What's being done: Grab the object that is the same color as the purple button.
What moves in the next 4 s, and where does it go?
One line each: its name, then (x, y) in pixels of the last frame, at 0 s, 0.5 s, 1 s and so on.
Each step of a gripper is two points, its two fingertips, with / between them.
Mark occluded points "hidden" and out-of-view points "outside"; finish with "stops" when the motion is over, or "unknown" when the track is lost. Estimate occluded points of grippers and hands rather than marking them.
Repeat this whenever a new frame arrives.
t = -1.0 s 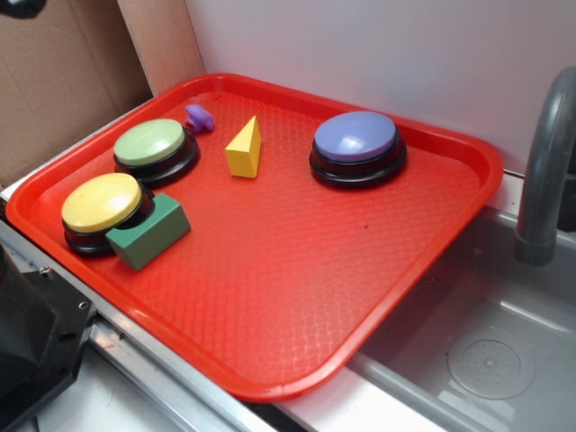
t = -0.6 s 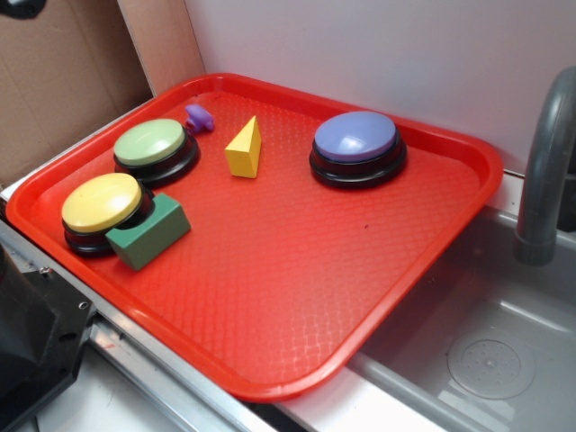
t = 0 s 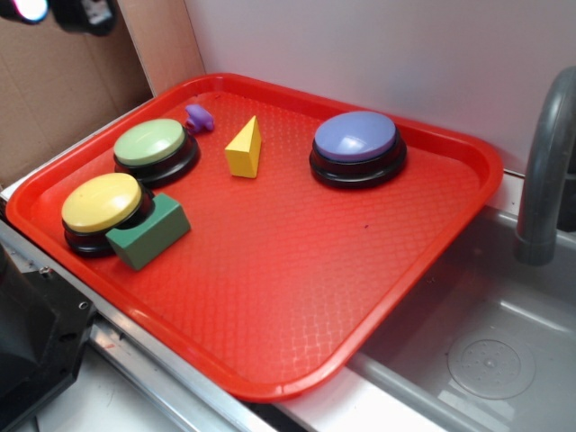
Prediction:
small purple toy: (200, 119) (200, 119) (200, 119) (200, 119) (200, 119) (192, 116) (182, 97) (180, 61) (176, 68)
robot's right gripper: (39, 24)/(94, 33) (110, 58)/(169, 60) (153, 85)/(208, 89) (157, 113)/(211, 116) (171, 123)/(221, 127) (177, 123)/(211, 125) (172, 106)/(206, 112) (181, 63)/(215, 66) (164, 91)/(191, 97)

